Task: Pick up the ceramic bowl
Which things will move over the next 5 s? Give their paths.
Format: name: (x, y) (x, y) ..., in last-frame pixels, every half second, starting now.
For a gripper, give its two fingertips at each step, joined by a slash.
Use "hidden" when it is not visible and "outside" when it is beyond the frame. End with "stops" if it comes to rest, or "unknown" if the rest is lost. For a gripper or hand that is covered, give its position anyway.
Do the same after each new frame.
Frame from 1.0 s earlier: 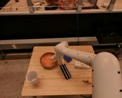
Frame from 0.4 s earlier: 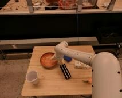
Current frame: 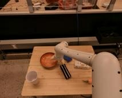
orange-brown ceramic bowl: (49, 60) (49, 60) (49, 60) (49, 60) (49, 60) (49, 60) (49, 60) (49, 60) (49, 59) (50, 57) (50, 56)
robot's right gripper: (61, 66)/(51, 62) (61, 66)/(51, 62) (61, 66)/(51, 62) (61, 66)/(51, 62) (61, 66)/(51, 62) (60, 66)/(52, 63) (57, 65)/(55, 64) (56, 63)/(56, 63) (57, 61)/(56, 61) (57, 59)/(56, 59) (57, 58)/(57, 58)

